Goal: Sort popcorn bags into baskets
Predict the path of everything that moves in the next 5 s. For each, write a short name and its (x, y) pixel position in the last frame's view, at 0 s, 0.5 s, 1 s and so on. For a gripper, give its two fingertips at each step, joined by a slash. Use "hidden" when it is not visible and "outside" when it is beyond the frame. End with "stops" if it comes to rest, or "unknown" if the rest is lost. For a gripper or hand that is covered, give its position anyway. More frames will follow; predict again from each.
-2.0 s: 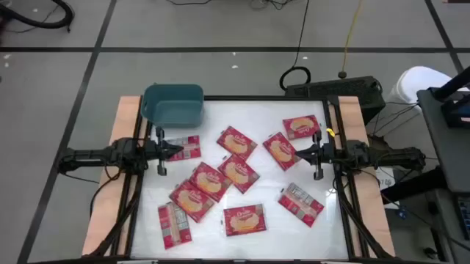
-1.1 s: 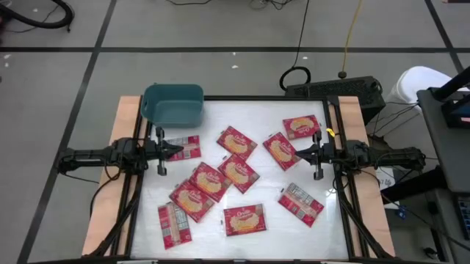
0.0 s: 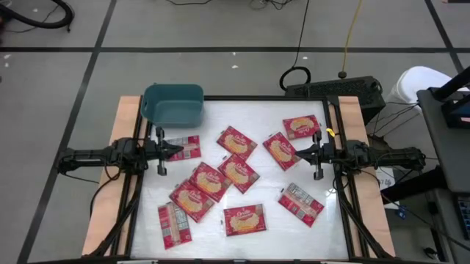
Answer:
robot's right gripper: (294, 155)/(294, 155) (294, 155)/(294, 155) (294, 155)/(294, 155) (294, 155)/(294, 155) (299, 145)/(299, 145) (283, 137)/(283, 137) (282, 156)/(284, 151) (284, 170)/(285, 162) (280, 170)/(283, 161) (283, 165)/(284, 165) (270, 168)/(270, 168)

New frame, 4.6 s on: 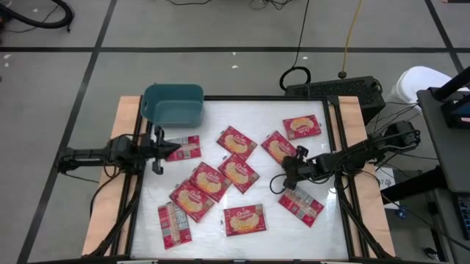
red popcorn bag: (281, 150) (274, 154) (267, 158) (262, 160) (258, 159) (248, 154) (224, 133) (195, 111) (176, 106) (179, 109) (178, 112)
robot's left gripper: (181, 146)/(181, 147) (192, 146)/(192, 147) (223, 148)/(223, 160) (249, 157)/(247, 166) (257, 157)/(255, 164) (247, 150)/(246, 152) (218, 128)/(218, 130) (185, 107)/(185, 109) (175, 106)/(175, 108) (179, 103)/(179, 106) (175, 101)/(176, 104)
robot's right gripper: (283, 165)/(283, 165) (268, 169)/(268, 169) (267, 169)/(267, 169) (266, 172)/(266, 172) (261, 172)/(261, 172) (260, 157)/(261, 156) (263, 161)/(265, 157) (268, 168)/(270, 165) stops

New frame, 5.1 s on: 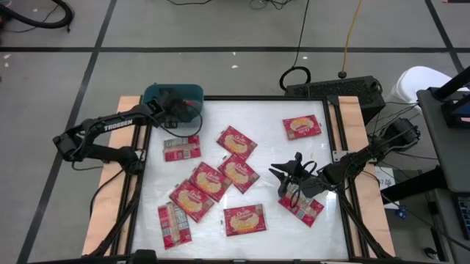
red popcorn bag: (302, 127) (302, 127) (302, 127) (302, 127) (302, 127) (302, 127) (302, 127) (302, 127) (302, 127) (303, 127) (280, 139)
robot's left gripper: (174, 100)/(175, 104) (174, 98)/(177, 107) (183, 105)/(185, 107) (205, 134)/(205, 135) (218, 154)/(218, 155) (224, 165)/(224, 166) (227, 166)/(227, 168) (229, 166)/(229, 167) (230, 162)/(230, 164) stops
robot's right gripper: (269, 168)/(271, 165) (269, 168)/(271, 165) (269, 168)/(271, 165) (265, 164)/(267, 161) (268, 162)/(270, 159) (285, 159)/(289, 154) (289, 152)/(293, 143) (291, 143)/(293, 135) (291, 139)/(293, 131) (288, 135)/(288, 135) (268, 147)/(268, 147)

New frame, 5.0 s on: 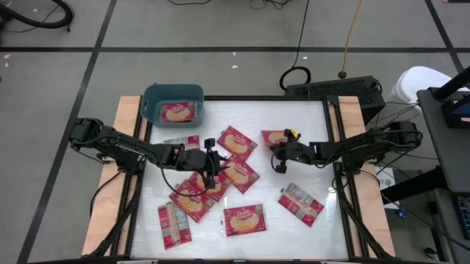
red popcorn bag: (280, 139) (267, 149) (254, 159) (249, 161) (245, 160) (214, 135) (195, 118) (177, 110) stops
robot's left gripper: (230, 160)/(230, 166) (232, 157)/(232, 170) (242, 154)/(241, 167) (246, 163)/(244, 173) (240, 161)/(239, 163) (209, 134)/(210, 135) (184, 106)/(185, 106) (166, 103)/(166, 103) (166, 106)/(167, 108) (175, 106)/(183, 113) (196, 113)/(201, 121)
robot's right gripper: (268, 147)/(268, 147) (259, 157)/(259, 157) (257, 166)/(257, 166) (254, 170)/(254, 170) (254, 165)/(254, 164) (262, 153)/(266, 146) (261, 159)/(265, 152) (261, 162)/(265, 155) (261, 165)/(264, 158) stops

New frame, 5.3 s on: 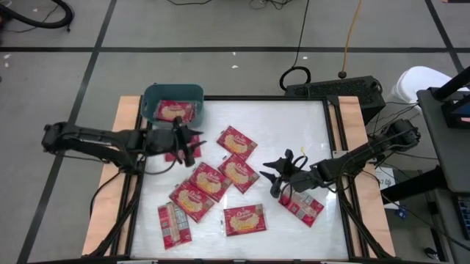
red popcorn bag: (239, 173) (239, 173) (238, 172) (235, 171) (231, 172) (229, 168) (230, 167) (226, 159) (213, 142) (194, 121) (184, 111)
robot's left gripper: (204, 133)/(207, 141) (208, 145)/(210, 152) (208, 145)/(210, 152) (208, 145)/(210, 153) (209, 147)/(211, 154) (216, 143)/(219, 158) (220, 154)/(219, 161) (217, 155)/(217, 156) (201, 137)/(201, 138) (180, 116)/(180, 117) (168, 106)/(169, 107)
robot's right gripper: (260, 171)/(263, 164) (255, 180)/(258, 174) (253, 183)/(258, 172) (253, 178)/(254, 177) (249, 174)/(249, 174) (247, 166)/(247, 166) (246, 164)/(246, 164) (248, 159)/(248, 158) (249, 159)/(252, 154) (244, 175)/(245, 169) (245, 181)/(246, 176)

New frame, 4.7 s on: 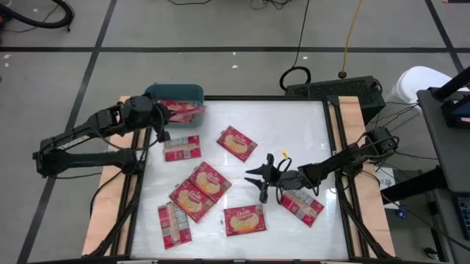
red popcorn bag: (187, 112) (181, 111) (178, 111) (175, 109) (174, 107) (178, 110) (181, 109) stops
robot's left gripper: (175, 111)/(175, 112) (167, 108)/(168, 109) (170, 111)/(171, 113) (162, 104)/(165, 107) (156, 97)/(162, 104) (158, 98)/(161, 102) (173, 110)/(176, 114) (170, 111)/(178, 119) (177, 113)/(178, 114) (178, 101)/(178, 101) (175, 104)/(182, 111)

